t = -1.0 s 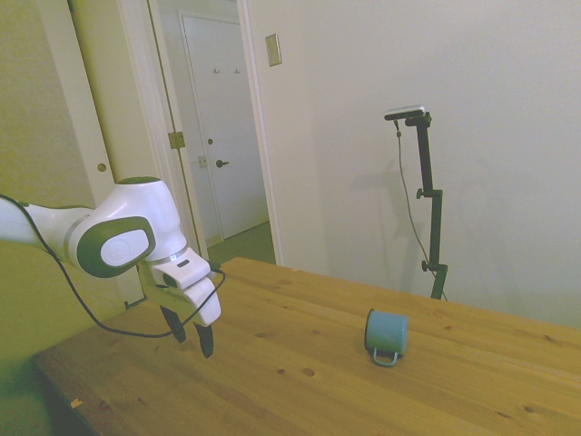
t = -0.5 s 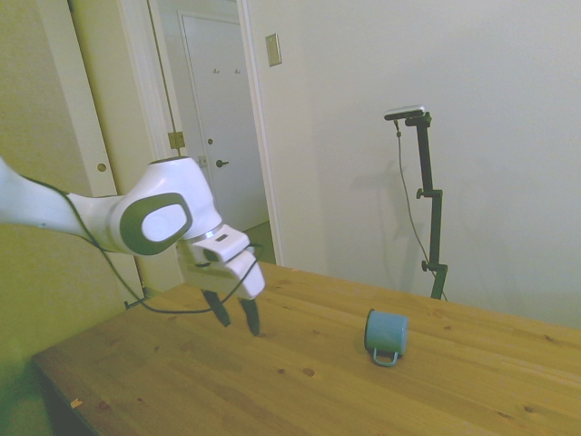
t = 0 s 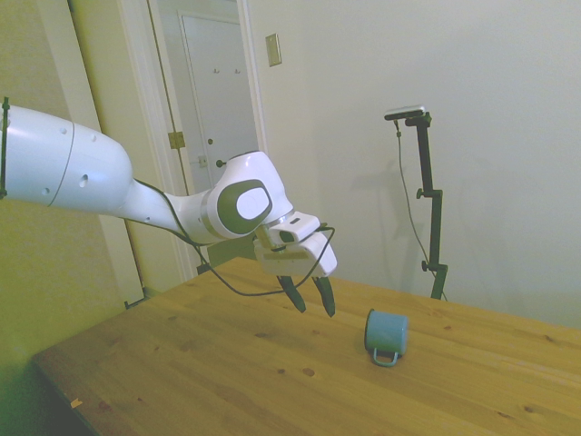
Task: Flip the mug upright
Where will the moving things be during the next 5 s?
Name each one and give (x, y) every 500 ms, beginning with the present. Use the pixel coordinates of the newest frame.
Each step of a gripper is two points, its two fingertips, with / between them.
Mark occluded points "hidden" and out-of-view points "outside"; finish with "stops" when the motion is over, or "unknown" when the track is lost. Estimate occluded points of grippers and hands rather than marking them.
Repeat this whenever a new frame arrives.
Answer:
blue mug: (386, 336) (386, 336) (386, 336) (386, 336) (386, 336) (386, 336) (389, 337) (396, 340) (400, 338) (368, 304) (318, 291)
gripper: (333, 311)/(306, 307) (359, 306)/(334, 312) (377, 309)/(358, 322) (388, 303)/(374, 321) (396, 305)/(385, 325) (400, 306)/(389, 326) (399, 312)/(391, 325) (400, 319)/(397, 326) (398, 323)/(398, 323) (369, 278)/(369, 278) (321, 276)/(321, 276)

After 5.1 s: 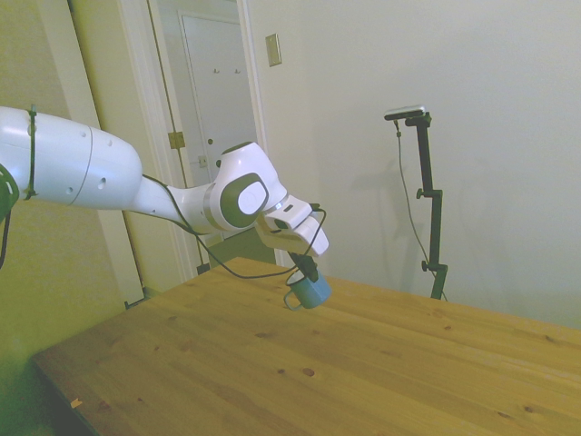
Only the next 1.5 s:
blue mug: (308, 289) (287, 298) (285, 312) (284, 313)
gripper: (314, 278)/(314, 278) (297, 292)/(297, 292) (296, 304)/(296, 304) (297, 308)/(297, 308)

